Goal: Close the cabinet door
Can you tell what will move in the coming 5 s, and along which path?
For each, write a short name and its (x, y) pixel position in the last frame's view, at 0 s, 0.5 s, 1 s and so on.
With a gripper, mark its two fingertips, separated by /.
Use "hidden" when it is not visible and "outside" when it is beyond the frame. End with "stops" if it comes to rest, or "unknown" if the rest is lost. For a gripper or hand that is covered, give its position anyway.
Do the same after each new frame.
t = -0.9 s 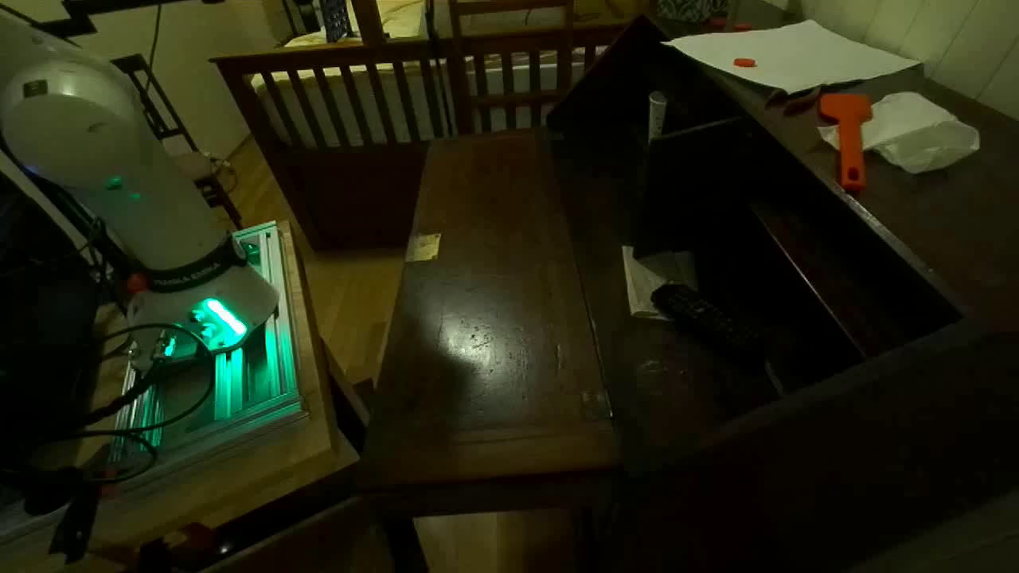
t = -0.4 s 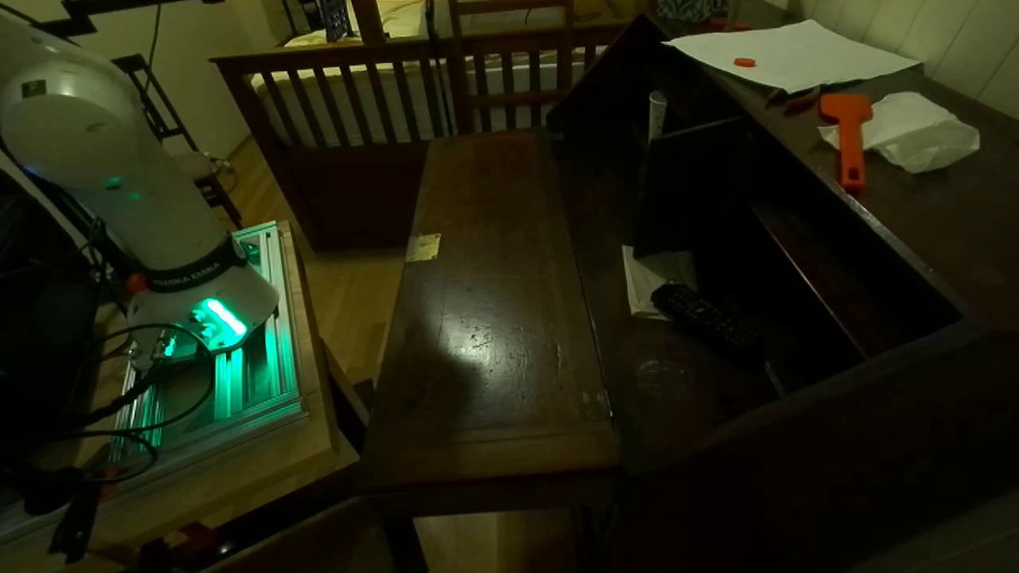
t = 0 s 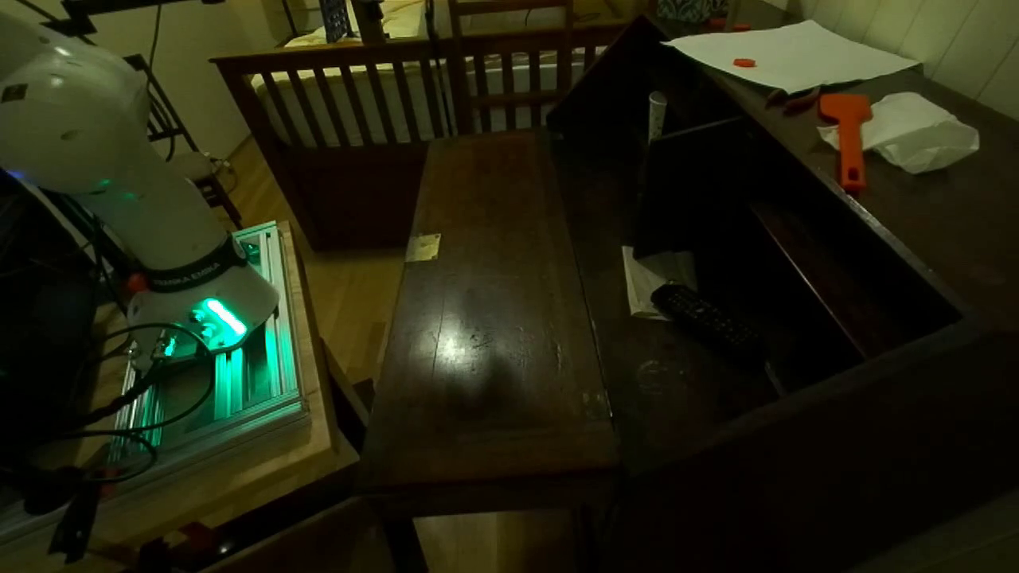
dark wooden cabinet door: (686, 186) (686, 186) (686, 186) (686, 186) (686, 186) (686, 186) (685, 185) (683, 182) (680, 171) (685, 163) (697, 156)
gripper: (379, 17)/(381, 2) (474, 10)/outside (511, 20)/(505, 3) (557, 28)/(551, 7) (661, 71)/(654, 58) (707, 109)/(707, 109) (705, 139)/(705, 139) (679, 139)/(679, 139) (661, 124)/(661, 124) (659, 117)/(659, 116) (680, 113)/(680, 113)

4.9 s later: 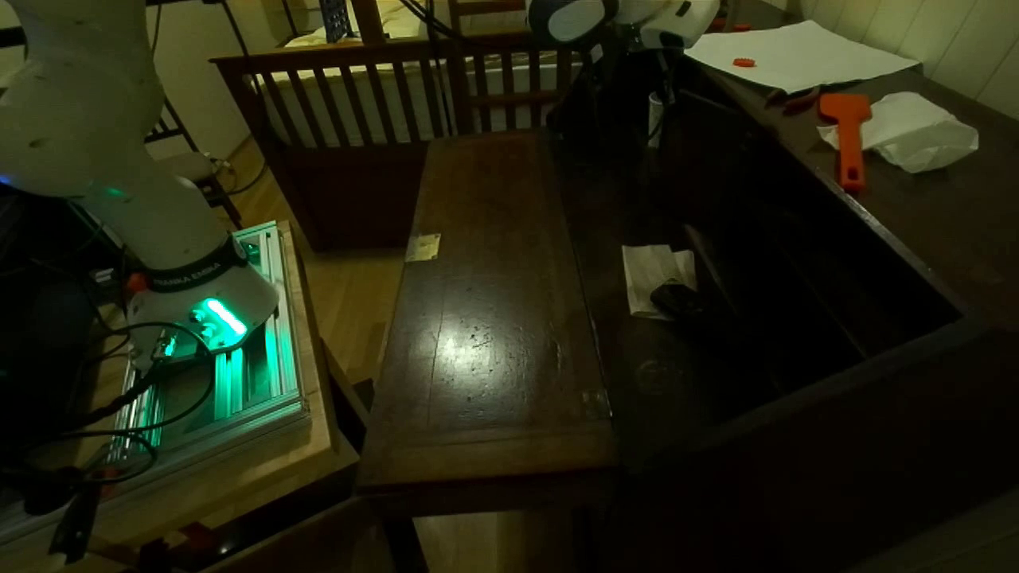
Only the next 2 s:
gripper: (675, 114)/(675, 114) (689, 110)/(689, 110) (701, 116)/(701, 116) (702, 120)/(702, 120) (681, 155)/(681, 154)

